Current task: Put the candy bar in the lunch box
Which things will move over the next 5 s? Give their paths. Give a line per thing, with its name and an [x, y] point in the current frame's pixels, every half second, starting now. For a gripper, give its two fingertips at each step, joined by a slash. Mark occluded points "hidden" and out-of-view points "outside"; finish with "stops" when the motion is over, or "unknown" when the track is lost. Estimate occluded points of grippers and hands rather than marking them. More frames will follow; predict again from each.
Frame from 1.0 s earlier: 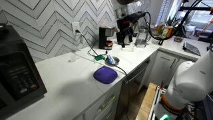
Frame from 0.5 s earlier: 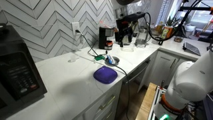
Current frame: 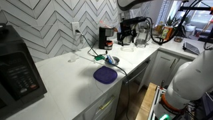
blue and white candy bar: [111, 59] [111, 59] [111, 59] [111, 59] [111, 59] [111, 59] [111, 59] [111, 58] [113, 54] [108, 40] [104, 28]
gripper: [133, 43]/[123, 46] [133, 45]/[123, 48] [124, 51]/[115, 51] [122, 53]/[113, 53] [119, 54]/[111, 53] [117, 58]/[110, 58] [114, 60]/[112, 60] [112, 59]/[112, 59] [114, 53]/[114, 53] [109, 42]/[109, 42] [107, 15]/[106, 15]

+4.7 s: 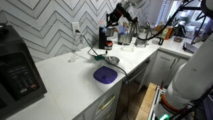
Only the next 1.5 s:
blue and white candy bar: [104, 30] [104, 26] [103, 22] [103, 19]
gripper: [106, 29]/[106, 29] [108, 10]/[108, 10] [106, 13]/[106, 13] [107, 17]/[107, 16]

